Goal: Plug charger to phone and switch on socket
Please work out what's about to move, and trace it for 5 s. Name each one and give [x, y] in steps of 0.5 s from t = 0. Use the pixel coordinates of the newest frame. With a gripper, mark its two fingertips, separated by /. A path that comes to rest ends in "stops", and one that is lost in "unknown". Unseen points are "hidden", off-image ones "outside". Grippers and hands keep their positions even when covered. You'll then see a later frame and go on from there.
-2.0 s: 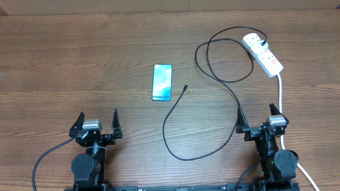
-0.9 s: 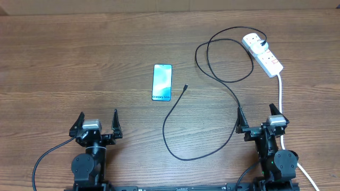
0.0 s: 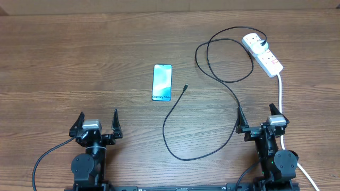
robot's left gripper: [84, 114]/[113, 111] [98, 111]/[124, 112] [95, 102]/[117, 112] [90, 83]/[120, 83] [115, 81]/[148, 78] [140, 65]/[169, 64] [152, 75]/[177, 74] [149, 78]/[173, 77] [150, 75]/[174, 74] [150, 76]/[173, 74] [149, 79]/[173, 78]

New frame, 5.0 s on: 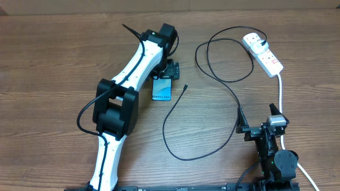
robot's left gripper: [149, 79]/[173, 78] [150, 81]/[173, 80] [152, 81]/[175, 80] [152, 80]/[175, 80] [153, 83]/[175, 83] [153, 84]/[174, 83] [152, 84]/[174, 83] [153, 84]/[173, 84] [154, 84]/[172, 84] [154, 85]/[170, 85] [153, 86]/[170, 86]

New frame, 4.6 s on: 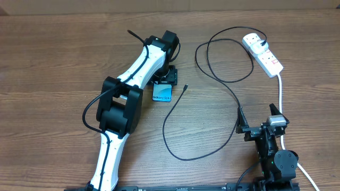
blue-screen Galaxy phone: [163, 84] [161, 82] [159, 81] [163, 76] [169, 68] [173, 62] [174, 60] [177, 61] [180, 64] [183, 66] [186, 67]
robot's left gripper: [154, 85]/[170, 85] [152, 86]/[169, 86] [151, 83]/[167, 80] [159, 84]/[173, 77] [166, 75]/[176, 63] [171, 68]/[177, 53] [172, 67]/[177, 52] [172, 67]/[177, 51] [174, 69]/[180, 54] [179, 72]/[185, 57] [182, 73]/[189, 59]
robot's right gripper: [241, 108]/[270, 104] [241, 108]/[270, 104] [241, 108]/[270, 104] [241, 108]/[270, 104] [241, 108]/[270, 104] [238, 108]/[267, 102] [226, 126]/[245, 105] [219, 93]/[237, 83] [180, 84]/[205, 84] [174, 70]/[198, 75] [183, 68]/[199, 74]

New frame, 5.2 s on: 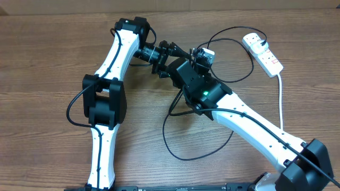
blue-screen Galaxy phone: [187, 67] [187, 67] [187, 67] [187, 67] [187, 67] [187, 67] [188, 66] [193, 63] [191, 62] stops
robot's left gripper: [182, 73]/[189, 58] [182, 73]/[189, 58] [182, 74]/[190, 59] [182, 74]/[190, 59] [182, 74]/[190, 59] [182, 74]/[189, 59] [183, 70]/[190, 55] [176, 67]/[182, 50] [178, 65]/[183, 50] [179, 62]/[182, 53] [179, 62]/[182, 53]
robot's right gripper: [183, 69]/[198, 74] [185, 72]/[193, 75] [186, 72]/[192, 74] [187, 72]/[191, 73] [186, 73]/[190, 74] [187, 72]/[188, 72] [191, 71]/[191, 71] [198, 59]/[198, 59] [185, 64]/[185, 64] [184, 66]/[184, 68] [180, 65]/[179, 67]

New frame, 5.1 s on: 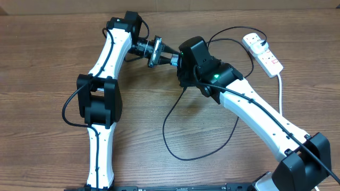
blue-screen Galaxy phone: [190, 62] [180, 61] [169, 61] [139, 55] [119, 58] [118, 63] stops
robot's left gripper: [180, 60]/[181, 55] [180, 57]/[180, 57] [170, 56]/[170, 56] [131, 44]/[131, 44] [114, 51]/[114, 51] [114, 54]/[114, 54] stops
robot's right gripper: [180, 65]/[180, 66] [176, 56]/[177, 69] [174, 46]/[191, 62] [192, 59]/[214, 71] [184, 94]/[203, 100] [185, 86]/[197, 91] [182, 90]/[190, 93] [182, 92]/[188, 95] stops

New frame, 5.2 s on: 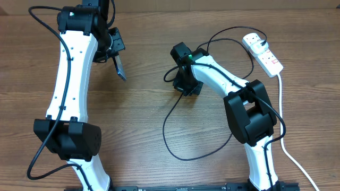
blue-screen Galaxy phone: [118, 63] [130, 54] [135, 44] [140, 33] [146, 35] [147, 35] [148, 34] [150, 35] [151, 36] [150, 37] [150, 39]
black charger cable: [215, 91] [214, 91] [211, 90] [208, 90] [207, 87] stops
robot's left gripper: [114, 54]/[114, 54] [126, 48]/[126, 48] [132, 32]/[132, 32] [136, 31]/[136, 31] [142, 32]/[142, 32] [144, 32]/[144, 32] [144, 31]/[144, 31] [146, 32]/[146, 32] [147, 33]/[147, 33] stops
robot's right gripper: [185, 92]/[185, 92] [179, 89]/[179, 89] [165, 75]/[165, 75] [152, 88]/[152, 88] [153, 81]/[153, 81] [155, 80]/[155, 80] [151, 83]/[151, 83] stops

